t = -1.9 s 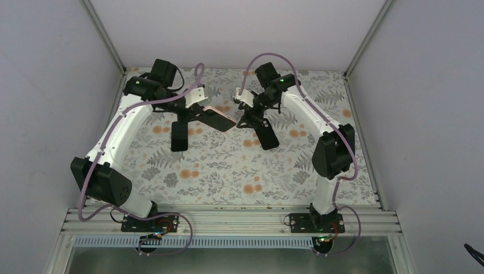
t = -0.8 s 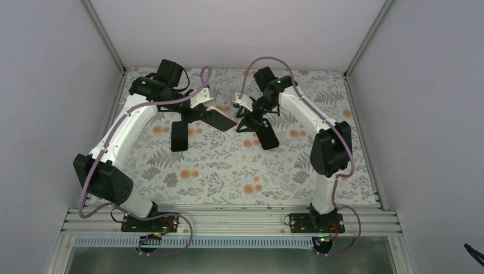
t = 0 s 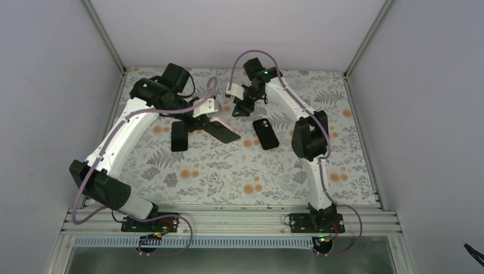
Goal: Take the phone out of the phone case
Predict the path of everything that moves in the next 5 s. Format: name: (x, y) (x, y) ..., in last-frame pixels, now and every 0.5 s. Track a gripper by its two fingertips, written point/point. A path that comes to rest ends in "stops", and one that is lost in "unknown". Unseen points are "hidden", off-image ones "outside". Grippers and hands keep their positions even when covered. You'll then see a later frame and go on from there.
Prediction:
robot's right gripper: (234, 115)/(236, 102) (245, 117)/(248, 104) (246, 139)/(248, 123) (243, 135)/(246, 120) stops

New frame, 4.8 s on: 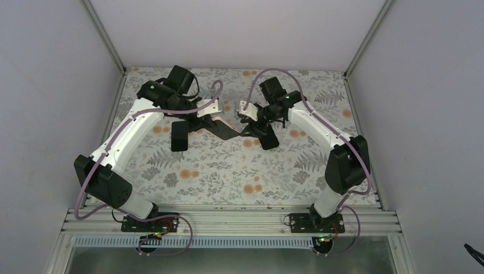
robot's right gripper: (241, 134)/(242, 122) (241, 134)/(243, 121) (241, 134)/(243, 122) (242, 132)/(243, 119) (243, 135)/(244, 122) (243, 136)/(244, 123) (242, 137)/(243, 124) (242, 132)/(244, 120) (241, 131)/(244, 119) (240, 125)/(242, 111) (247, 135)/(249, 122)

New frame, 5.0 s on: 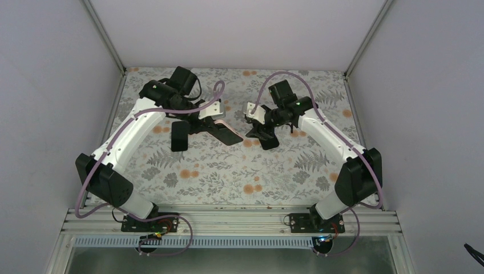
black-screen phone with magenta rim: (224, 132) (225, 131) (224, 129) (223, 127) (225, 126) (229, 115) (233, 104) (252, 40) (242, 40) stops
pink phone case: (225, 132) (226, 130) (225, 129) (224, 126) (226, 125) (229, 114) (233, 104) (252, 40) (243, 40) stops
robot's left gripper: (218, 128)/(218, 130) (219, 126)/(219, 128) (218, 125)/(218, 127) (218, 123)/(218, 125) (217, 127)/(217, 128) (214, 117)/(214, 119) (202, 66)/(210, 95) (194, 50)/(215, 75) (225, 48)/(244, 69) (227, 48)/(246, 69) (226, 45)/(246, 65)
robot's right gripper: (247, 136)/(249, 122) (246, 138)/(247, 124) (245, 136)/(246, 123) (243, 130)/(245, 118) (234, 137)/(234, 124) (229, 128)/(229, 126) (240, 113)/(240, 112) (257, 51)/(259, 51) (246, 55)/(247, 55) stops

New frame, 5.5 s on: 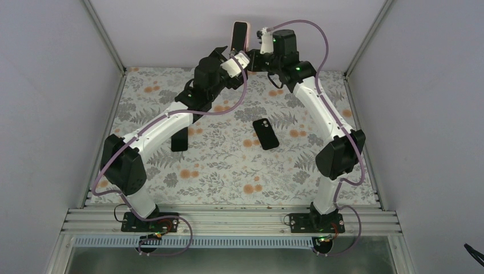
black-screen phone with magenta rim: (239, 42) (239, 44) (243, 45) (243, 45) (235, 52) (216, 62) (209, 94) (215, 122) (219, 137) stops
pink phone case: (240, 42) (240, 44) (243, 45) (245, 45) (249, 55) (266, 89) (283, 107) (294, 120) (299, 126) stops
robot's left gripper: (227, 48)/(246, 67) (216, 47)/(237, 61) (226, 54)/(239, 61) (236, 57)/(237, 58) (228, 62)/(229, 63) (199, 74)/(200, 76) (194, 118)/(195, 120) (209, 130)/(209, 132) (220, 150)/(217, 164) (222, 90)/(233, 115) (144, 85)/(169, 98)
robot's right gripper: (242, 57)/(244, 57) (241, 57)/(242, 57) (242, 60)/(243, 60) (241, 59)/(243, 59) (251, 67)/(252, 66) (278, 100)/(280, 99) (302, 122)/(303, 122) (305, 132)/(307, 132) (309, 133)/(320, 132) (329, 99)/(357, 92) (322, 110)/(349, 109)

